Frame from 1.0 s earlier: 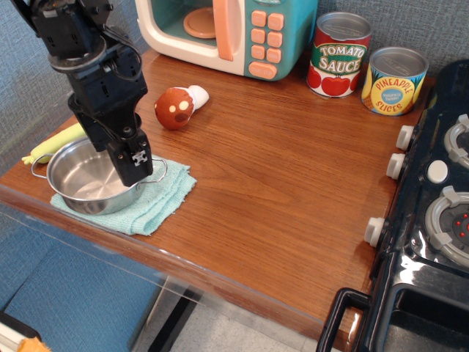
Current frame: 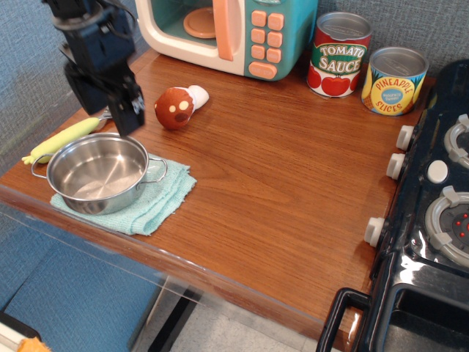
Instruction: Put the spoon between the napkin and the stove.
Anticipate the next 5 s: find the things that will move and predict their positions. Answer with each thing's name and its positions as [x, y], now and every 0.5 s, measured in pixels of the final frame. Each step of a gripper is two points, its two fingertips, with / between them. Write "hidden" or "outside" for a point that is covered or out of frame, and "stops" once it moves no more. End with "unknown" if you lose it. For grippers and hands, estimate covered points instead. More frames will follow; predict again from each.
spoon with yellow-green handle: [77, 131] [77, 131] [77, 131] [77, 130] [76, 130] [52, 91] [105, 87] [199, 141] [280, 207] [281, 220] [281, 232]
black robot gripper: [92, 111]/[128, 133] [63, 99]/[103, 115] [51, 113]/[92, 126] [58, 132]/[94, 140] [69, 131]/[89, 137] [46, 92]/[67, 99] [98, 86]/[122, 96] [186, 138]/[213, 151] [268, 209]/[295, 221] [258, 191]/[300, 208] [248, 172]/[306, 194]

